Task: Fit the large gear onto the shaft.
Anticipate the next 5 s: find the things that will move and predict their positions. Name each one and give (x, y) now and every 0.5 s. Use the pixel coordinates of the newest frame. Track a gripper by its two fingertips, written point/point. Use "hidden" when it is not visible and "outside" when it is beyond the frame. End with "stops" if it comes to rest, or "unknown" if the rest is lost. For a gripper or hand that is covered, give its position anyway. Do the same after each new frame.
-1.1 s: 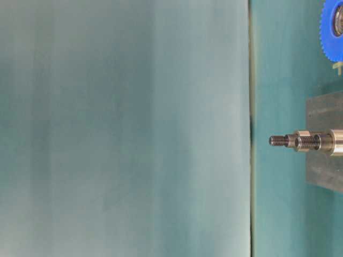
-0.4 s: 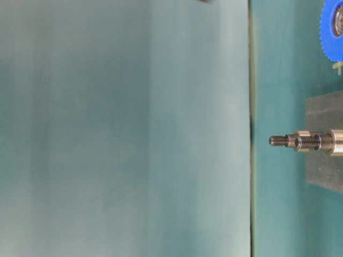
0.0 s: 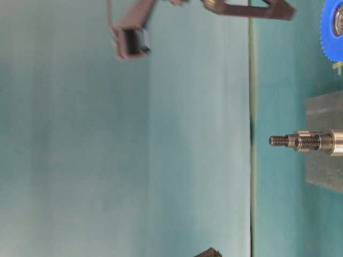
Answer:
large blue gear: (342, 21) (342, 21) (342, 21) (342, 22) (317, 43) (274, 97) (262, 131) (272, 135) (281, 139) (286, 141) (286, 141)
robot's left gripper: outside outside outside outside (206, 256)/outside outside outside outside outside stops
robot's right gripper: (291, 15)/(291, 15) (330, 25)/(304, 27) outside/(324, 23) outside/(335, 22) (324, 41)/(310, 41) (246, 110)/(241, 103) (255, 143)/(249, 132) (263, 146)/(256, 136) (263, 147)/(255, 135) (260, 144)/(249, 130) (285, 135)/(270, 124)

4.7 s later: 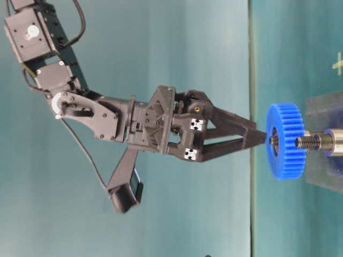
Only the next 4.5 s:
robot's right gripper: (263, 146)/(252, 133) (287, 127)/(271, 117) (224, 124)/(217, 113) (233, 80)/(226, 74) (236, 48)/(230, 48) (225, 43)/(221, 46) (231, 36)/(226, 40) (233, 40)/(228, 44) (240, 35)/(234, 40) (245, 31)/(238, 37)

